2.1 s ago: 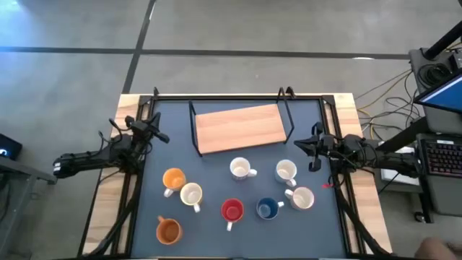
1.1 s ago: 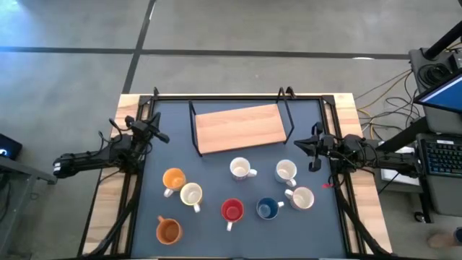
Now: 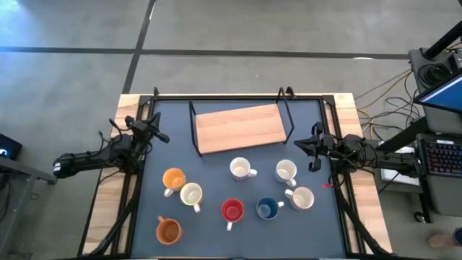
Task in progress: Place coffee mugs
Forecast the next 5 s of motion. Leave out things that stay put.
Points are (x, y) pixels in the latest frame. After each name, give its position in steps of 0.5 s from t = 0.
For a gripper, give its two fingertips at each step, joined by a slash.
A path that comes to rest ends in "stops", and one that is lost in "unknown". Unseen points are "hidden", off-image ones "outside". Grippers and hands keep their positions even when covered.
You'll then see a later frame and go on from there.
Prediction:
robot's left gripper: (160, 113)/(160, 113) (160, 113)/(160, 113) (160, 113)/(160, 113) (171, 120)/(171, 120) (174, 130)/(174, 130) (172, 133)/(172, 133) (206, 141)/(206, 141) (238, 158)/(238, 158) (240, 159)/(240, 165) (239, 157)/(239, 163) (239, 161)/(239, 162)
robot's right gripper: (291, 144)/(291, 144) (291, 144)/(291, 144) (291, 147)/(291, 147) (292, 156)/(292, 156) (286, 153)/(286, 153) (282, 149)/(282, 149) stops

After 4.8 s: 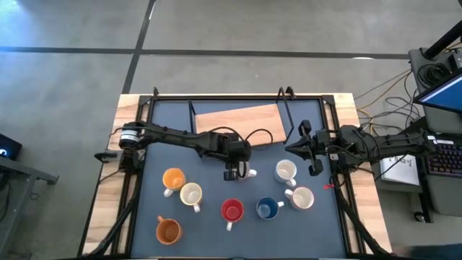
white patterned mug: (241, 169) (240, 170) (241, 165) (238, 150) (235, 136) (233, 128) (232, 128) (232, 128) (232, 128) (232, 128) hidden
robot's left gripper: (239, 160)/(239, 163) (238, 161)/(238, 161) (240, 152)/(240, 152) (233, 124)/(233, 124) (230, 118)/(230, 118) (229, 119)/(230, 119) (229, 119)/(229, 119) (226, 114)/(228, 117) (226, 109)/(228, 115) (248, 120)/(248, 125) (253, 140)/(253, 140)

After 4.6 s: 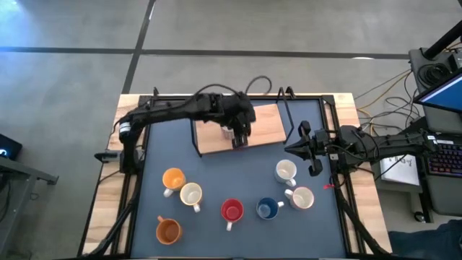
white patterned mug: (232, 128) hidden hidden hidden hidden (217, 115) (216, 115) (215, 114) (211, 115) (206, 116) (207, 114)
robot's left gripper: (250, 126)/(250, 130) (253, 140)/(253, 140) (245, 131)/(245, 131) (231, 126)/(231, 126) (240, 131)/(240, 131) (236, 114)/(236, 114) (235, 112)/(235, 112) (229, 100)/(229, 100) (221, 108)/(221, 108) (225, 114)/(225, 114) (245, 137)/(245, 137)

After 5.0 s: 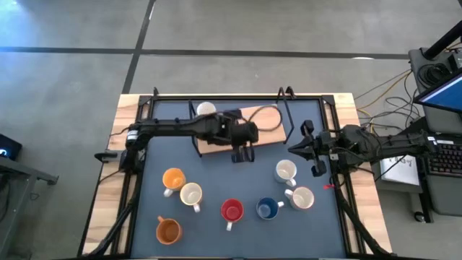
robot's left gripper: (245, 137)/(245, 137) (241, 162)/(241, 162) (228, 167)/(228, 167) (229, 159)/(229, 159) (226, 159)/(226, 159) (219, 156)/(219, 156) (221, 157)/(221, 157) (222, 156)/(222, 156) (223, 152)/(223, 152) stops
robot's right gripper: (289, 150)/(289, 149) (293, 147)/(293, 147) (292, 147)/(292, 147) (291, 147)/(291, 147) (280, 142)/(280, 142) (269, 148)/(269, 148) (285, 154)/(285, 154) (283, 168)/(282, 162) (282, 167)/(282, 162) (281, 163)/(280, 158) (281, 162)/(280, 161)

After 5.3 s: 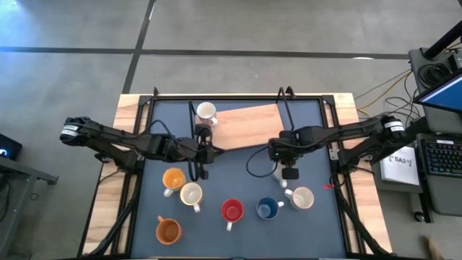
pale blue-gray mug: (282, 170) (271, 150) (260, 132) (258, 121) (258, 118) (257, 116) (258, 116) (258, 116) hidden hidden hidden
robot's right gripper: (281, 160)/(281, 160) (275, 141)/(275, 140) (264, 119)/(264, 119) (263, 114)/(263, 114) (263, 113)/(265, 111) (262, 112)/(265, 109) (263, 109)/(267, 106) (259, 113)/(260, 111) (250, 128)/(250, 128) (253, 120)/(253, 120) (259, 116)/(259, 116)

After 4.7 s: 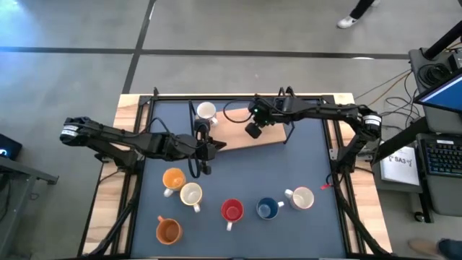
robot's left gripper: (226, 143)/(226, 143) (226, 143)/(226, 143) (226, 143)/(226, 143) (226, 143)/(226, 143) (226, 143)/(226, 143) (227, 142)/(227, 142) (228, 150)/(228, 150) (231, 175)/(231, 175) (228, 194)/(228, 194) (232, 191)/(233, 195) (232, 193)/(233, 201)
robot's right gripper: (256, 118)/(256, 118) (258, 116)/(258, 116) (252, 109)/(252, 109) (256, 106)/(256, 106) (259, 104)/(259, 104) (255, 119)/(255, 119) (263, 149)/(263, 149) (277, 152)/(277, 152) (280, 150)/(280, 150) stops

